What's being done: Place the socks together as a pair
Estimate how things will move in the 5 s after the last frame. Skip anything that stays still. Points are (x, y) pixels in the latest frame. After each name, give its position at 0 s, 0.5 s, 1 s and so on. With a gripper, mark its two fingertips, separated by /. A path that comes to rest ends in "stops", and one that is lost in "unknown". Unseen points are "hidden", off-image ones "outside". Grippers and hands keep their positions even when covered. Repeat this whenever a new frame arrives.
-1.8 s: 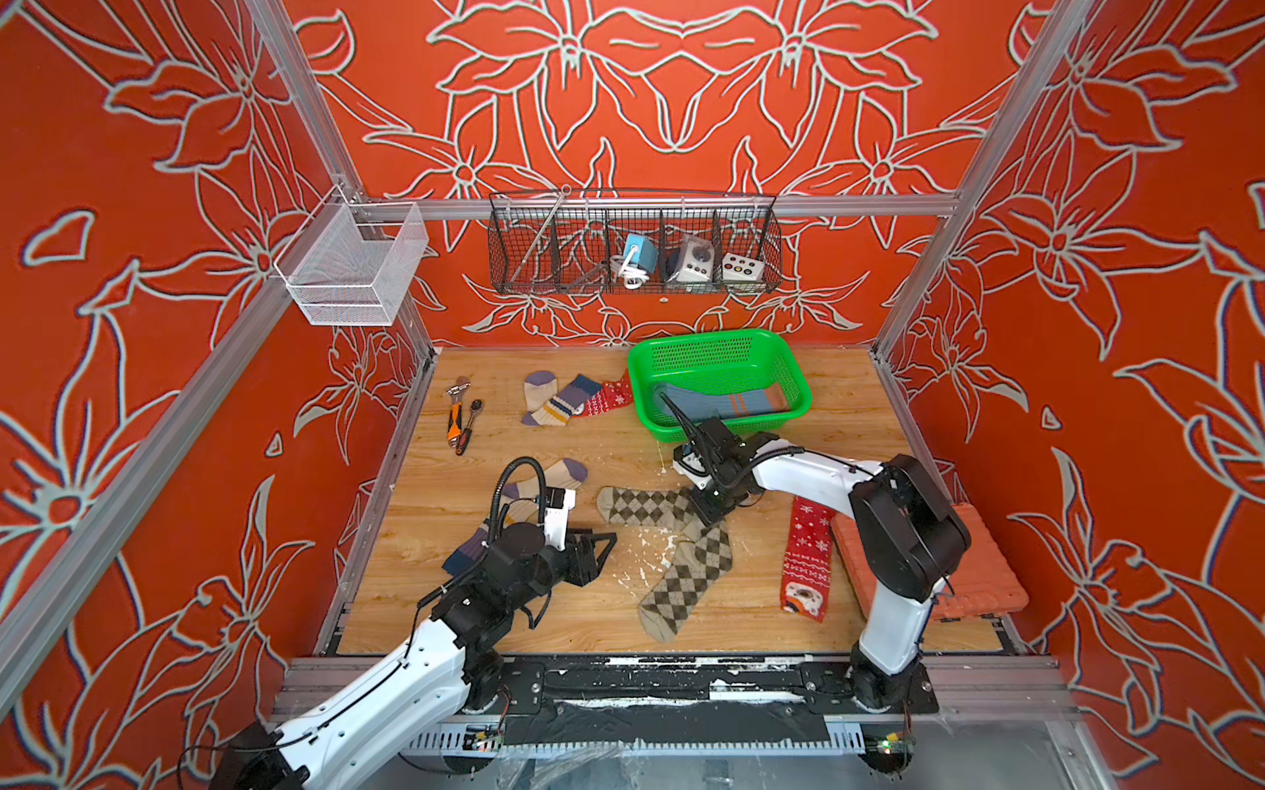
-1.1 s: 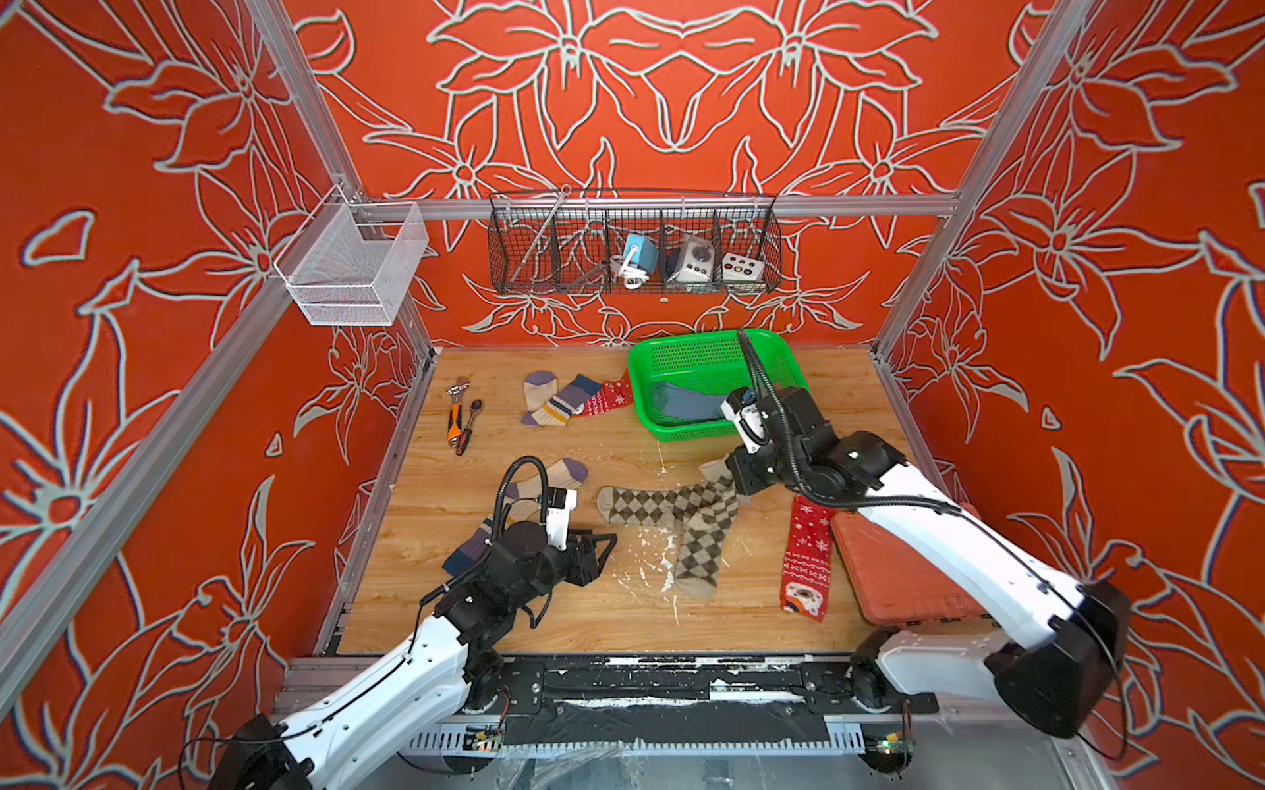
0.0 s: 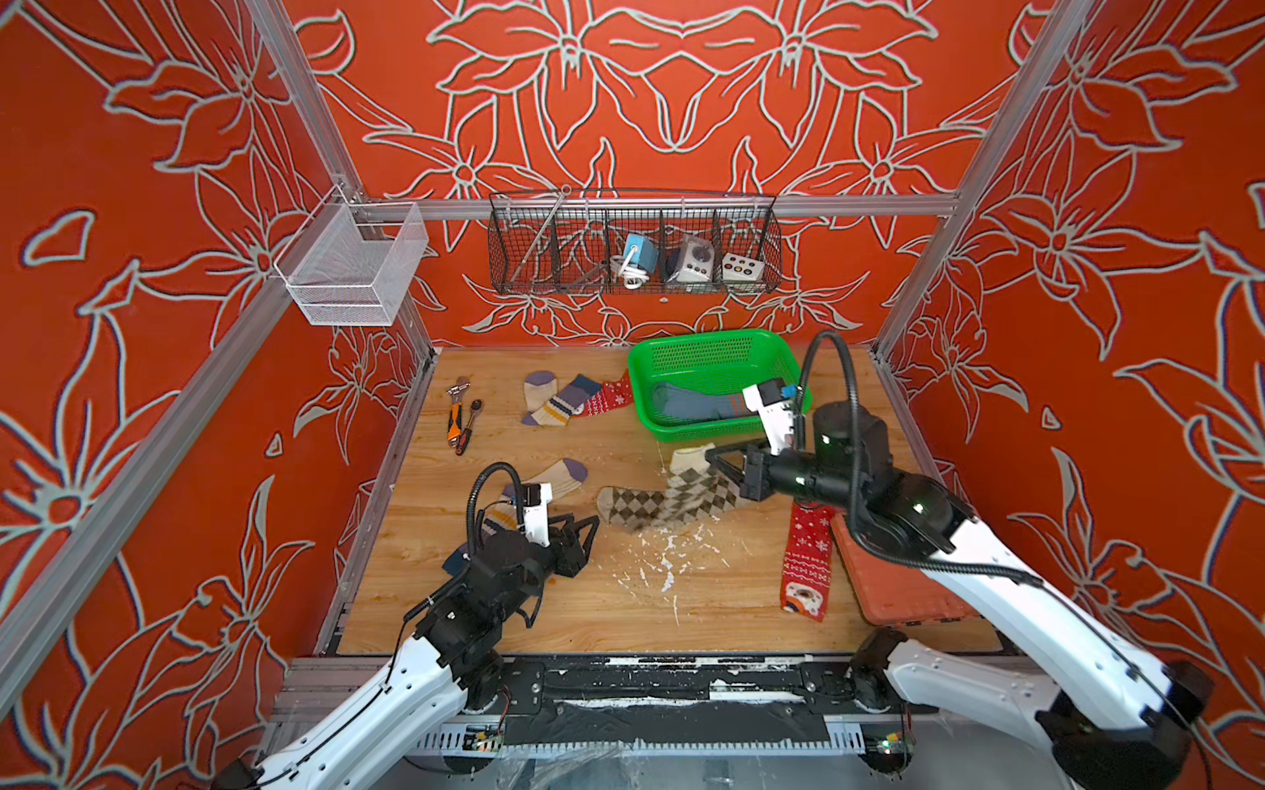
brown argyle sock: (694, 488) (714, 517) (688, 539) (717, 542) (745, 545) (753, 545) (746, 551) (720, 557) (701, 557) (695, 557) (689, 557)
robot's left gripper: (575, 517)/(597, 520) (576, 516)/(597, 518) (575, 516)/(597, 519) (584, 522)/(606, 525) (627, 552)/(649, 559) (686, 578)/(708, 587) (697, 570)/(698, 571) (634, 550)/(634, 550) (603, 552)/(629, 556) (621, 563)/(645, 568) (617, 556)/(620, 556)
robot's right gripper: (707, 455)/(707, 454) (708, 483)/(708, 483) (688, 506)/(688, 506) (742, 487)/(742, 487) (787, 491)/(787, 491) (798, 495)/(798, 495) (794, 500)/(794, 501) (781, 518)/(781, 518) (765, 529)/(773, 531) (775, 505)/(792, 507) (772, 508)/(789, 510)

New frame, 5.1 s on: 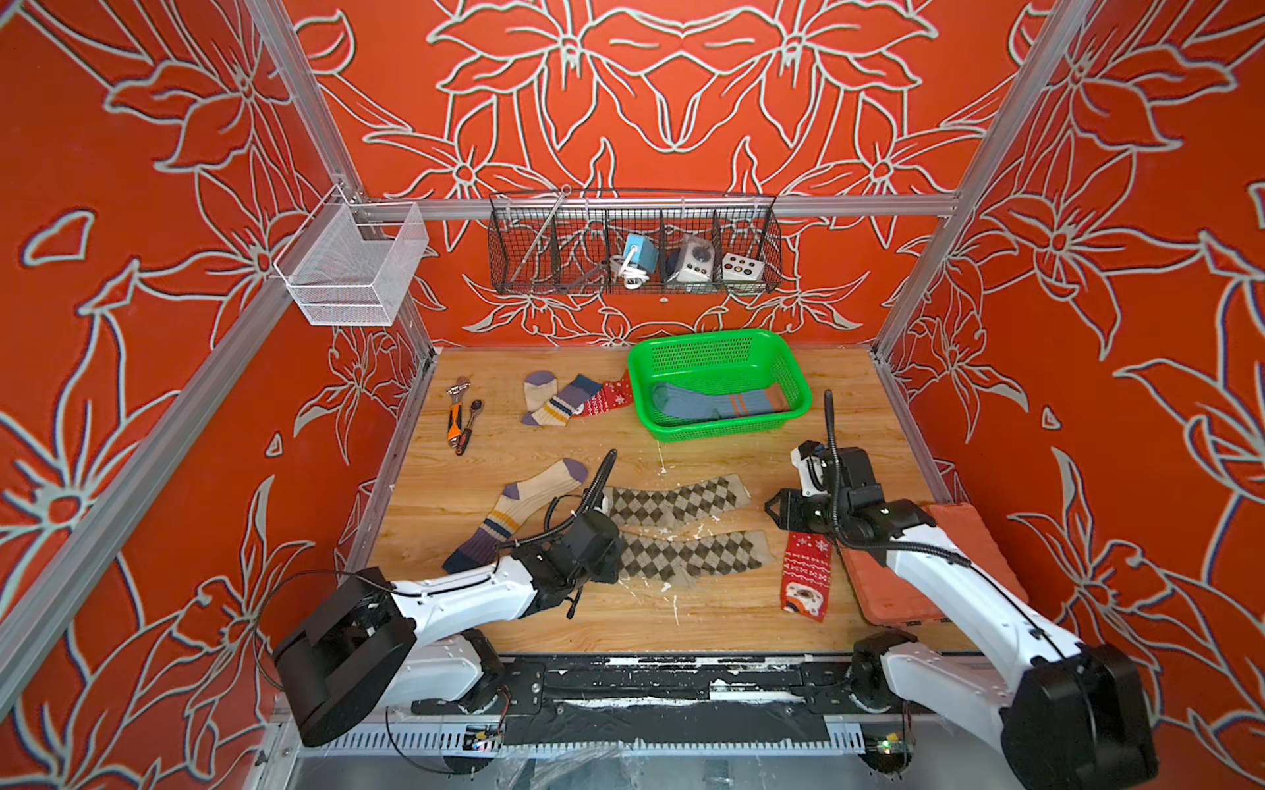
robot's left gripper: (608, 549)/(611, 549) (588, 542)/(611, 544) (585, 517)/(610, 518) (586, 530)/(610, 530) (588, 513)/(612, 512) (590, 500)/(614, 499) (593, 508)/(616, 507) (604, 509)/(615, 508) stops
robot's right gripper: (766, 507)/(783, 509) (749, 511)/(767, 511) (744, 520)/(760, 519) (746, 540)/(762, 539) (745, 520)/(746, 520) (742, 488)/(758, 486) (729, 485)/(749, 484) stops

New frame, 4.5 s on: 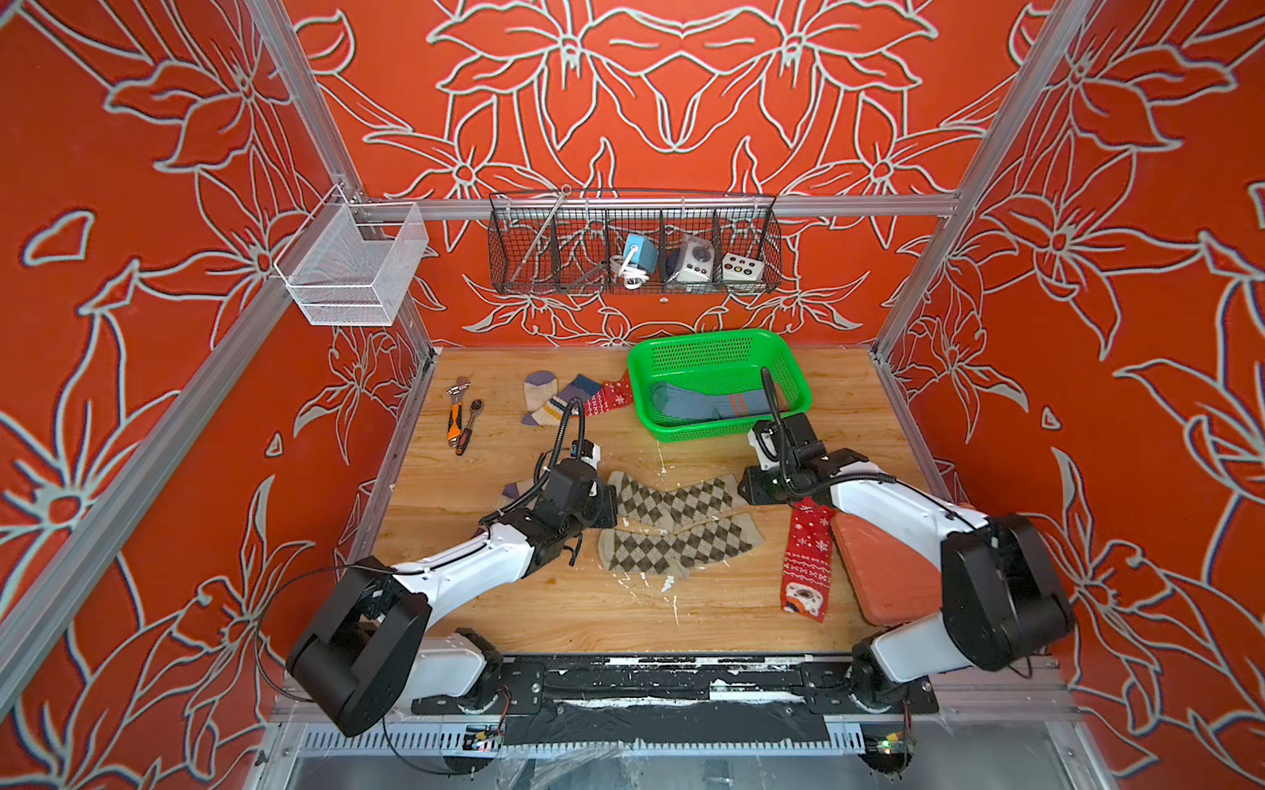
brown argyle sock: (680, 549) (680, 549) (680, 549) (680, 549) (680, 549) (680, 549) (680, 549) (680, 549) (681, 547) (687, 523) (705, 425)
brown argyle sock: (676, 504) (674, 505) (676, 504) (684, 515) (684, 541) (682, 545) (680, 545) (680, 545) (681, 543) (687, 519) (705, 420)
robot's left gripper: (614, 495)/(615, 495) (611, 505)/(612, 505) (611, 505)/(612, 505) (626, 508)/(627, 508) (615, 536)/(616, 536) (609, 548)/(609, 548) (591, 546)/(620, 548) (595, 551)/(618, 552) (612, 554)/(615, 554) (625, 527)/(626, 527) (652, 417)/(653, 417)
robot's right gripper: (739, 490)/(754, 489) (733, 494)/(748, 494) (731, 491)/(731, 491) (745, 490)/(745, 490) (747, 516)/(748, 516) (745, 516)/(746, 516) (743, 523)/(756, 523) (745, 529)/(765, 530) (745, 534)/(746, 534) (746, 499)/(747, 499) (752, 398)/(754, 399)

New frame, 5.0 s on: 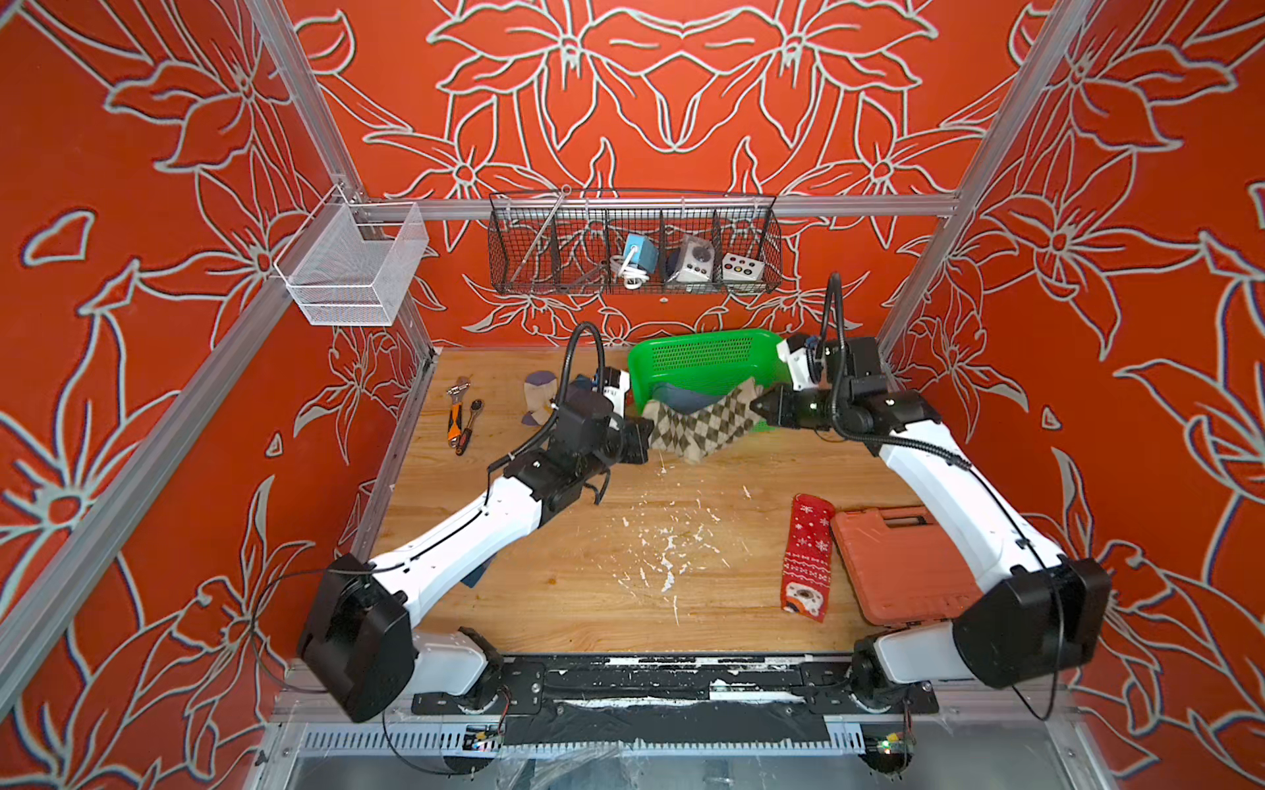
brown argyle sock: (704, 429) (721, 390) (719, 400) stops
brown argyle sock: (704, 423) (721, 386) (719, 396) stops
beige and purple striped sock: (555, 399) (555, 399) (555, 399) (555, 399) (555, 399) (555, 399) (555, 399) (555, 399) (557, 423) stops
robot's left gripper: (651, 424)/(652, 424) (677, 376)/(678, 376) (661, 388)/(662, 388) (644, 383)/(669, 383) (555, 401)/(585, 394) (557, 356)/(583, 348) (564, 368)/(588, 361) (567, 379)/(585, 374) (565, 409)/(579, 405) stops
robot's right gripper: (752, 406)/(753, 406) (764, 360)/(765, 361) (773, 376)/(775, 377) (779, 368)/(795, 371) (752, 424)/(767, 426) (741, 473)/(753, 475) stops

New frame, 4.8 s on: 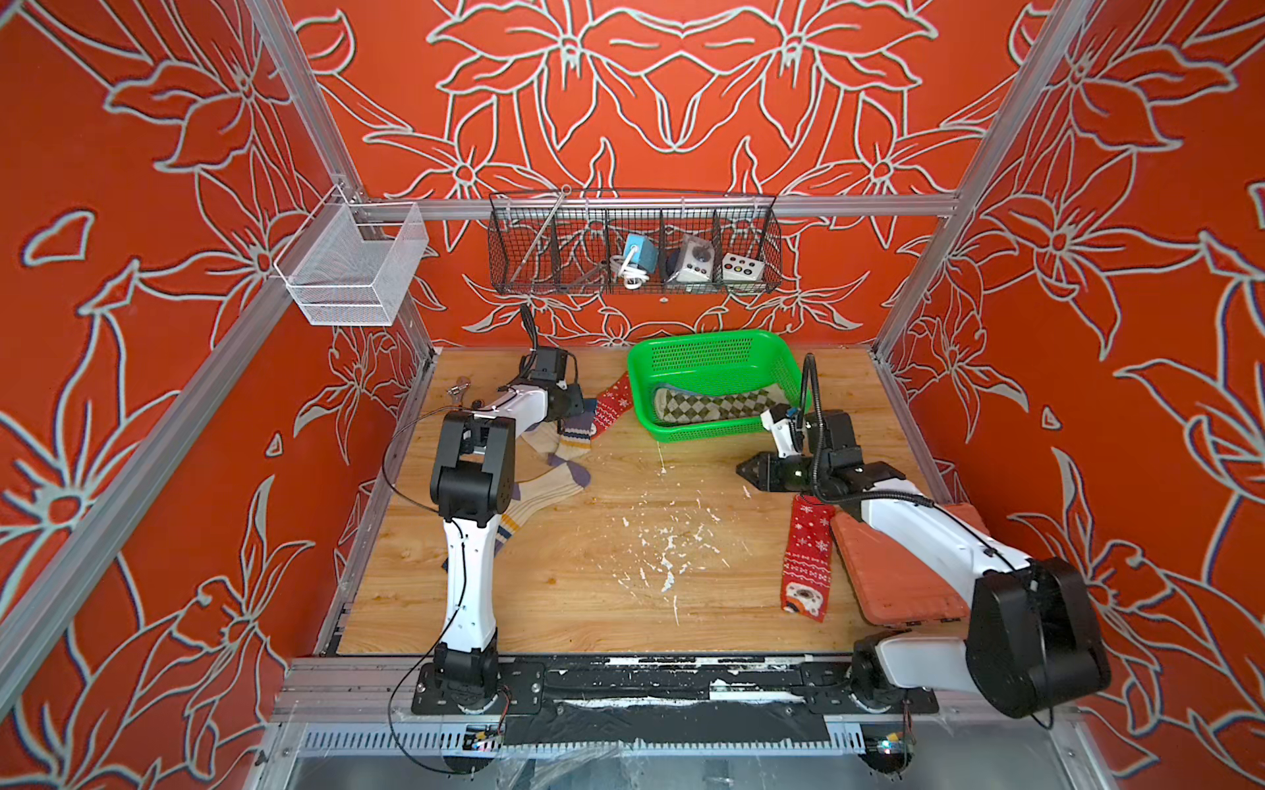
beige and purple striped sock: (557, 425) (562, 431) (557, 409) (602, 459) (651, 524) (696, 533) (722, 540) (716, 547) (712, 547) (672, 535) (668, 535)
robot's left gripper: (562, 406)/(579, 402) (572, 409)/(573, 408) (553, 378)/(554, 377) (613, 432)/(614, 432) (654, 518)/(655, 518) (718, 516)/(719, 516) (741, 508)/(769, 518) (621, 471)/(654, 471) (634, 511)/(645, 511) (602, 504)/(603, 504) (567, 501)/(595, 496)
robot's right gripper: (737, 469)/(744, 470) (737, 469)/(744, 470) (739, 471)/(746, 471) (743, 467)/(750, 467) (744, 468)/(751, 468) (758, 463)/(767, 463) (771, 455)/(779, 456) (769, 473)/(780, 473) (762, 491)/(773, 492) (749, 504)/(760, 505) (741, 517)/(754, 517)

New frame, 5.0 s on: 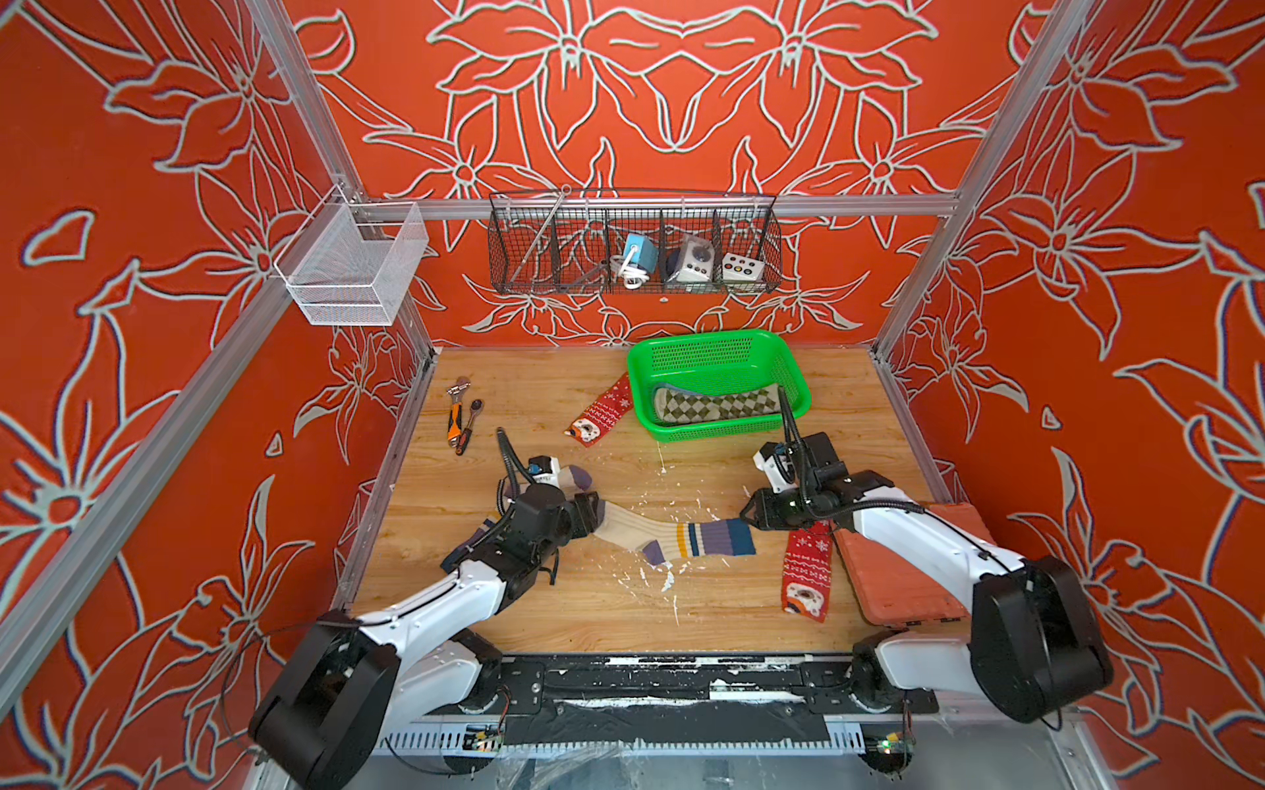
beige and purple striped sock: (512, 519) (512, 519) (512, 519) (575, 505) (639, 491) (691, 486) (696, 514) (702, 543) stops
robot's left gripper: (567, 501)/(595, 496) (554, 462)/(586, 451) (577, 478)/(598, 475) (591, 459)/(592, 459) (653, 389)/(653, 389) (729, 479)/(730, 479) (688, 532)/(709, 545) (593, 505)/(618, 506) (581, 526)/(607, 527) stops
robot's right gripper: (741, 517)/(754, 517) (738, 498)/(750, 497) (738, 501)/(748, 500) (739, 502)/(748, 501) (758, 487)/(767, 485) (788, 469)/(795, 469) (763, 460)/(772, 461) (697, 486)/(711, 483) (666, 479)/(681, 473) (655, 472)/(659, 470) (664, 485)/(677, 479)

